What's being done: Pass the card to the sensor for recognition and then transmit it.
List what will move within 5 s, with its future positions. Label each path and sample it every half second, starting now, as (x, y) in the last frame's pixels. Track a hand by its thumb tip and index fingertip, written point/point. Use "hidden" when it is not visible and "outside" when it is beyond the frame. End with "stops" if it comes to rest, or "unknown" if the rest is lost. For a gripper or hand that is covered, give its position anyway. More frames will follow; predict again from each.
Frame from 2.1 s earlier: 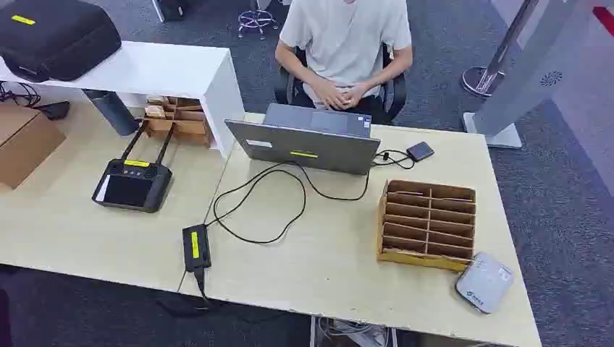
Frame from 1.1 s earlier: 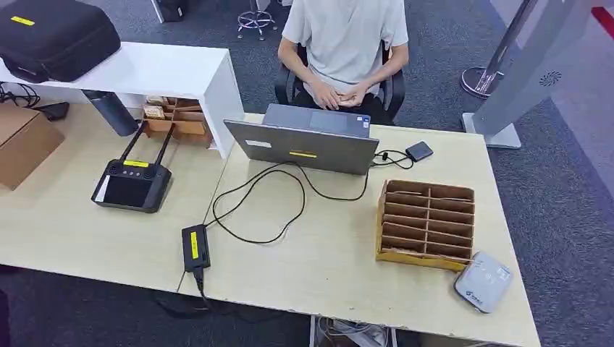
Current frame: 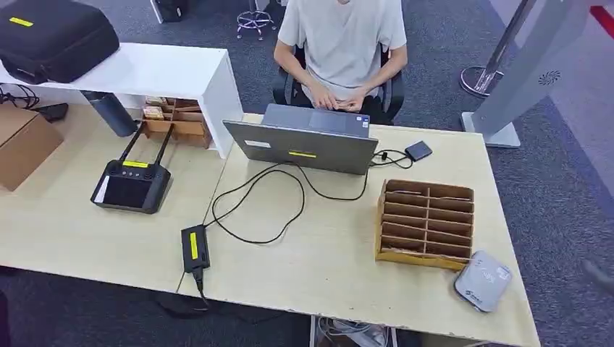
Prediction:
tan printed card: hidden (368, 97) (415, 96) (464, 97) (478, 89) (443, 99) (437, 95) (434, 93) (437, 94) (446, 101) (458, 117)
tan printed card: hidden (368, 97) (415, 96) (464, 97) (478, 89) (443, 99) (437, 95) (434, 93) (437, 94) (446, 101) (458, 117)
five-fingered robot hand: (584, 263)/(613, 251) outside outside outside (506, 109)/(522, 21) (436, 107)/(425, 43) (428, 98)/(419, 70) (425, 94)/(420, 85) (427, 94)/(424, 85) (438, 101)/(434, 91) (450, 117)/(446, 107)
human hand on the left: (338, 101)/(336, 108) (332, 96)/(332, 105) (329, 96)/(327, 105) (326, 99)/(320, 108) (318, 104)/(315, 110) (317, 104)/(316, 110) (317, 104)/(315, 110) (317, 104)/(316, 110) (329, 101)/(328, 109) (345, 96)/(342, 108) (344, 95)/(342, 107)
human hand on the right: (342, 102)/(339, 106) (365, 97)/(360, 102) (408, 94)/(394, 98) (455, 94)/(432, 98) (467, 86)/(448, 94) (439, 97)/(420, 102) (428, 94)/(412, 100) (408, 92)/(397, 95) (372, 94)/(369, 100) (348, 102)/(348, 110) (346, 98)/(345, 109)

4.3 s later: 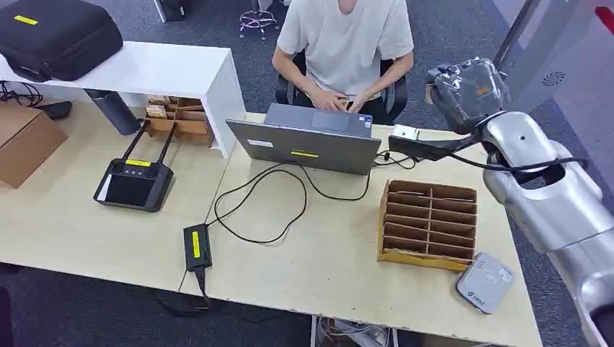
tan printed card: (441, 95) (453, 111) (466, 127) (478, 143) (498, 160) (525, 186) (548, 219) (550, 241) (548, 265) (532, 295) (508, 302)
tan printed card: (441, 95) (453, 111) (466, 127) (478, 143) (498, 160) (525, 186) (548, 219) (550, 241) (548, 265) (532, 295) (508, 302)
five-fingered robot hand: (433, 95)/(429, 84) (445, 111)/(441, 101) (457, 127)/(453, 117) (469, 143)/(465, 133) (491, 159)/(485, 148) (518, 184)/(511, 172) (541, 217)/(534, 205) (545, 239)/(537, 227) (545, 263)/(536, 251) (528, 295)/(519, 284) (504, 294)/(495, 283)
human hand on the right: (349, 104)/(349, 111) (347, 99)/(346, 109) (344, 95)/(343, 107) stops

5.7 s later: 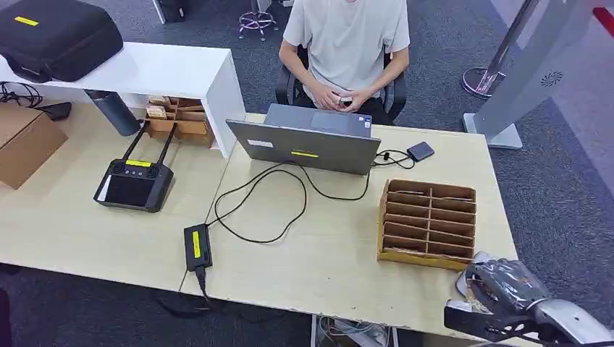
tan printed card: (481, 301) (472, 302) (468, 289) (457, 247) stops
tan printed card: (481, 301) (472, 302) (472, 290) (478, 233) (492, 159) (500, 115) hidden hidden hidden (345, 93) (346, 101)
five-fingered robot hand: (475, 290)/(467, 280) (464, 295)/(458, 285) (465, 283)/(460, 273) (475, 227)/(471, 217) (488, 157)/(484, 147) (479, 108)/(474, 97) (437, 96)/(433, 84) (406, 96)/(400, 84) (391, 102)/(383, 77) (391, 112)/(376, 62) (398, 127)/(374, 65)
human hand on the left: (341, 93)/(339, 107) (341, 95)/(338, 107) (341, 94)/(339, 107) (341, 96)/(339, 107) (341, 94)/(339, 107) (329, 97)/(328, 108) (310, 104)/(310, 109) (310, 104)/(309, 109) (312, 103)/(309, 109) (326, 100)/(322, 109) (343, 96)/(342, 108)
human hand on the right: (341, 94)/(341, 107) (341, 95)/(341, 107) (341, 95)/(341, 107) (341, 96)/(341, 107) (341, 94)/(341, 107) (363, 86)/(357, 99) (398, 84)/(383, 92) (396, 96)/(385, 100) (376, 89)/(370, 97) (353, 89)/(350, 97) (350, 100)/(348, 108)

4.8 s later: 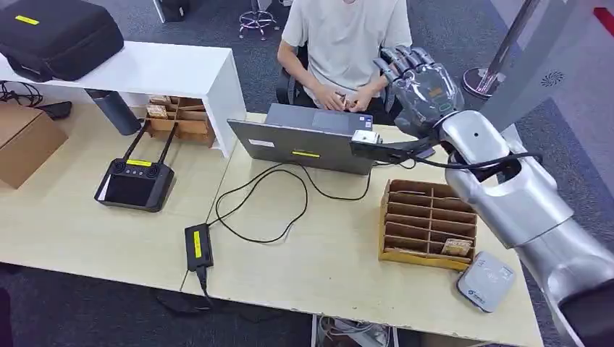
five-fingered robot hand: (397, 120)/(374, 59) (399, 137)/(375, 74) (399, 160)/(373, 101) (397, 183)/(376, 126) (405, 200)/(387, 143) (425, 218)/(405, 157) (437, 239)/(418, 177) (431, 262)/(413, 200) (424, 285)/(407, 222) (417, 309)/(402, 244) (394, 301)/(394, 237)

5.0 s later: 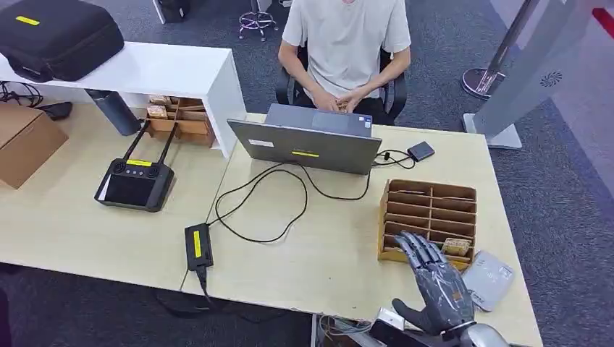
five-fingered robot hand: (394, 301)/(394, 237) (390, 294)/(404, 235) (392, 295)/(408, 239) (393, 285)/(409, 230) (397, 277)/(409, 223) (401, 269)/(409, 215) (404, 261)/(410, 207) (409, 254)/(408, 220) (417, 252)/(411, 236) (419, 252)/(413, 240) (420, 247)/(414, 234)

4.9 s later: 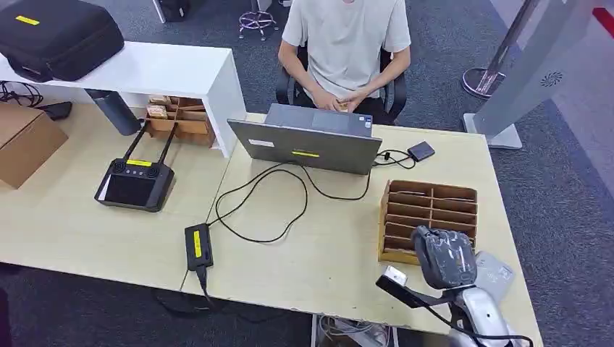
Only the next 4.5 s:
five-fingered robot hand: (419, 250)/(413, 238) (423, 235)/(416, 220) (418, 244)/(410, 204) (413, 255)/(405, 194) (410, 267)/(399, 208) (409, 271)/(403, 213) (409, 273)/(409, 217) (408, 276)/(415, 220) (404, 275)/(413, 219) (398, 274)/(409, 218)

